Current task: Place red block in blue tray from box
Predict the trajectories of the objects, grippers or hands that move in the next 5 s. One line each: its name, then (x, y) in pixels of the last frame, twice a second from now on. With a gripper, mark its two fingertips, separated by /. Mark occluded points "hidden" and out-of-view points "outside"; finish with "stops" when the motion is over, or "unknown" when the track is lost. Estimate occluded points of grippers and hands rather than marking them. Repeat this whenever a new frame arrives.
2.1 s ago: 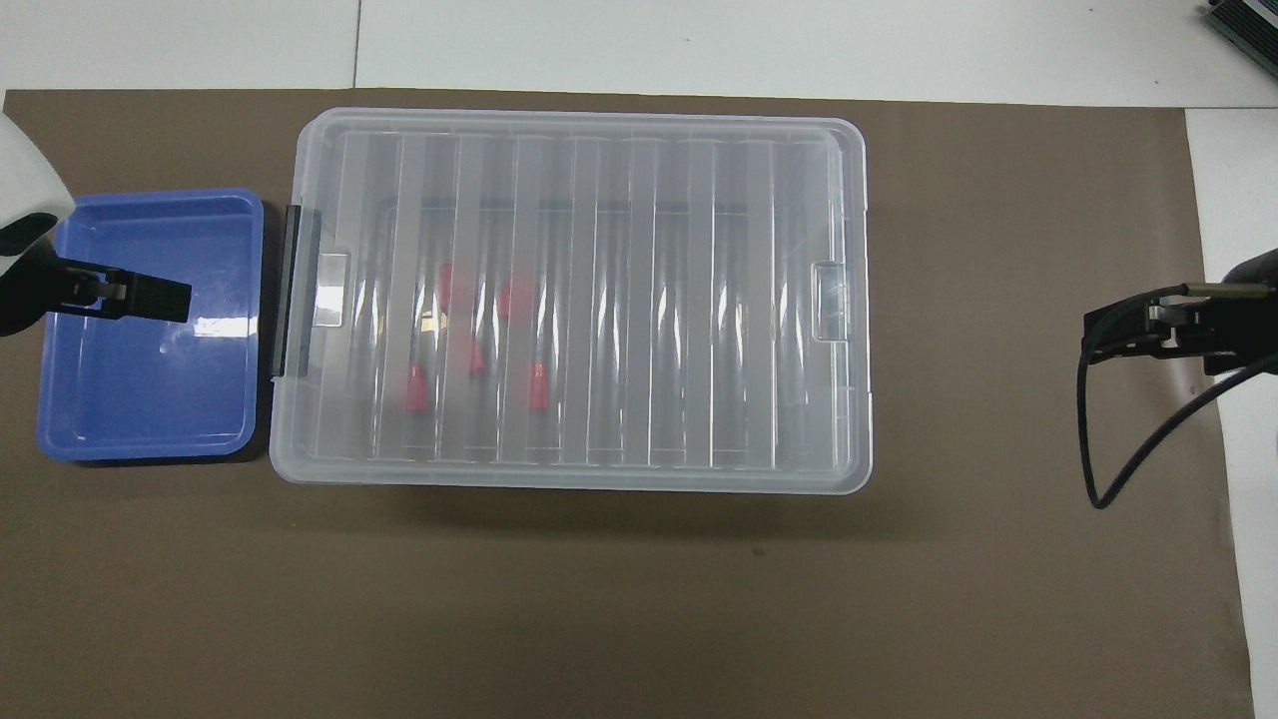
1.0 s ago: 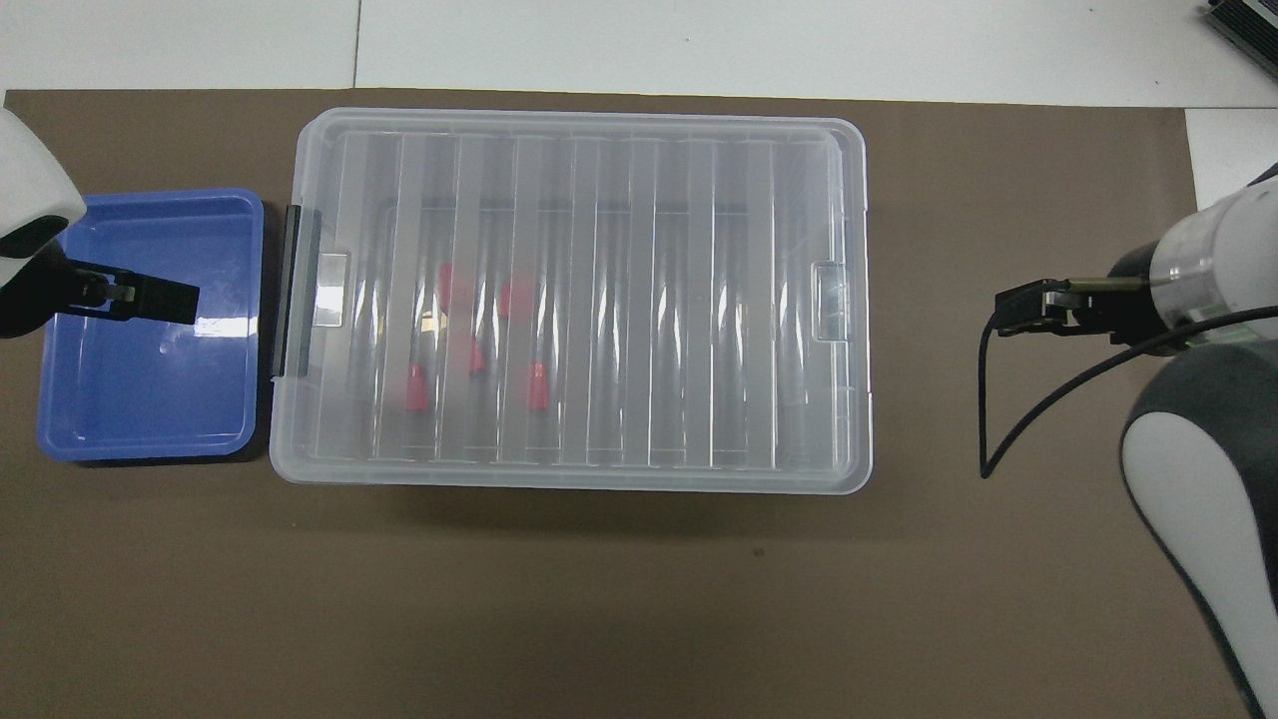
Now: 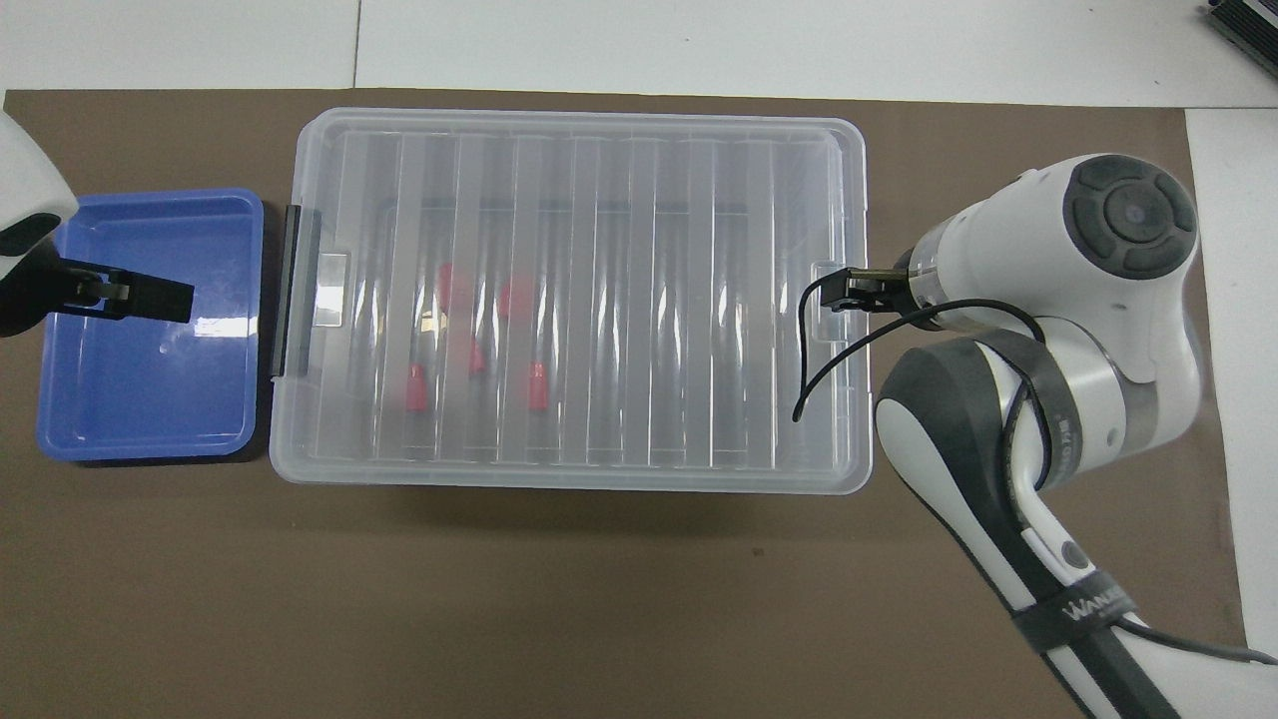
clear plastic lid: (577, 300) (577, 300) (602, 300) (658, 300) (725, 302) (793, 305) (814, 306) stops
robot's left gripper: (178, 303)/(59, 289) (213, 282)/(103, 270) (207, 300)/(97, 297) (298, 260)/(195, 278) (417, 243)/(325, 267) (425, 235)/(341, 259) (459, 272)/(381, 288) (473, 308)/(402, 326) (485, 320)/(420, 349) (501, 344)/(438, 372) (500, 346)/(447, 370)
robot's right gripper: (923, 308)/(841, 301) (918, 312)/(838, 309) (946, 305)/(867, 315) (997, 291)/(921, 314) (1060, 279)/(989, 315) (1122, 281)/(1056, 324) (1137, 279)/(1071, 325) (1137, 291)/(1062, 328) (1119, 330)/(1026, 338) (1154, 319)/(1051, 310) (1210, 328)/(1097, 315)

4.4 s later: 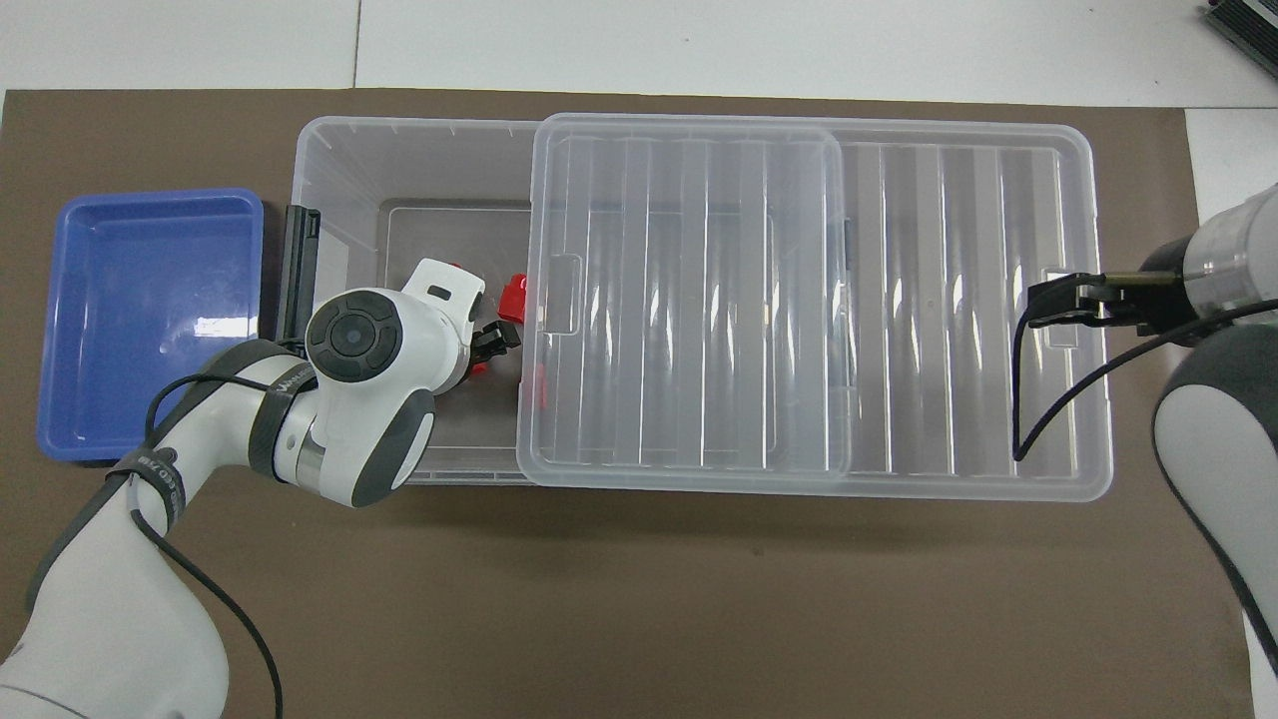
red block: (465, 352) (465, 352) (465, 352) (467, 352) (470, 354) (452, 347) (411, 330) (298, 312) (157, 295) (116, 285) (118, 295)
robot's left gripper: (497, 343)/(433, 371) (503, 345)/(444, 372) (496, 347)/(451, 367) (491, 346)/(447, 359) (483, 347)/(454, 355) (480, 347)/(455, 354) (435, 319)/(406, 327) (310, 302)/(276, 305) (160, 298)/(125, 296) (135, 293)/(103, 291) (120, 294)/(89, 294)
robot's right gripper: (1138, 323)/(1037, 316) (1208, 323)/(1095, 311) (1207, 337)/(1093, 324) (1203, 346)/(1089, 334) (1207, 347)/(1094, 335) (1206, 349)/(1093, 337) (1210, 342)/(1099, 329) (1188, 323)/(1148, 316) (1169, 300)/(1168, 300) (1129, 288)/(1128, 288) (1098, 287)/(1097, 287)

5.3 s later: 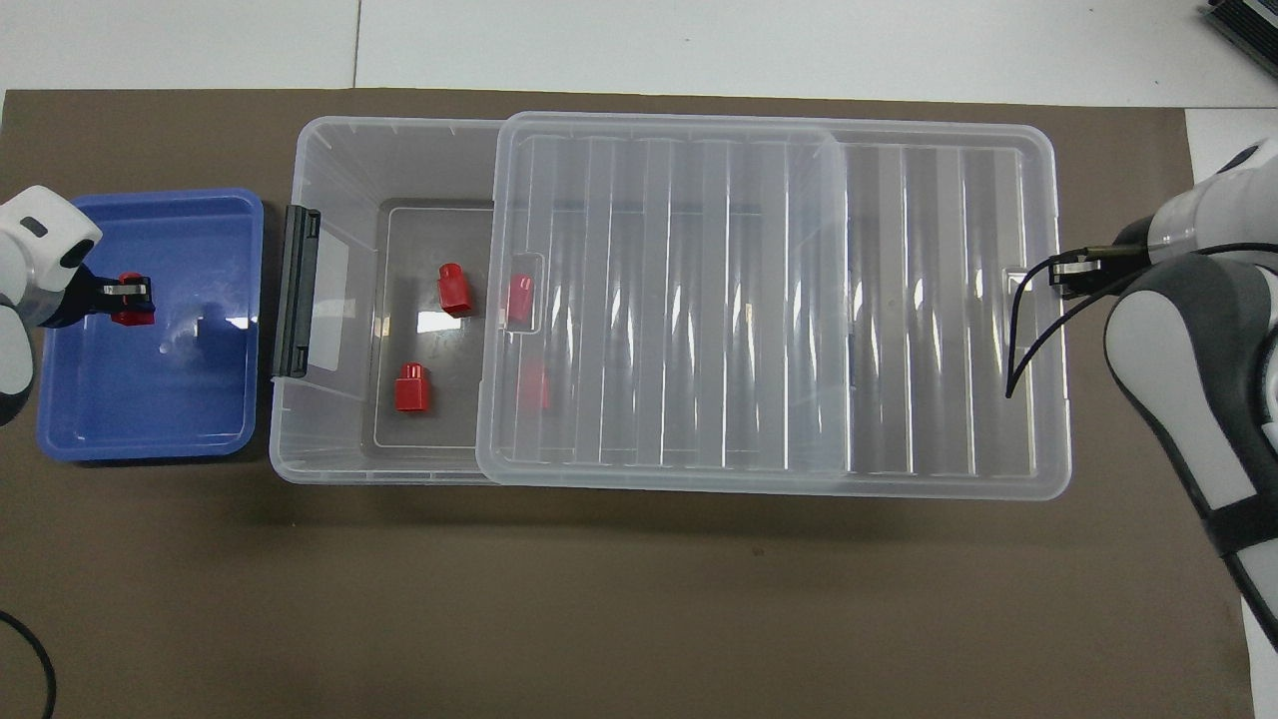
clear plastic lid: (775, 304) (700, 302) (638, 302) (590, 300) (569, 300) stops
red block: (132, 300) (176, 326) stops
robot's left gripper: (144, 300)/(114, 303) (184, 324)/(157, 327) (196, 321)/(140, 328) (181, 296)/(98, 301) (207, 305)/(105, 303) (278, 335)/(172, 318) (269, 324)/(163, 309) (269, 322)/(163, 307) (272, 320)/(165, 305) (239, 316)/(132, 313) (239, 318)/(132, 317)
robot's right gripper: (1060, 289)/(1059, 289) (990, 290)/(989, 290) (932, 299)/(931, 299) (876, 311)/(876, 311) (867, 314)/(866, 314) (869, 313)/(868, 313) (978, 300)/(918, 301) (1124, 323)/(1026, 309) (1193, 353)/(1084, 336) stops

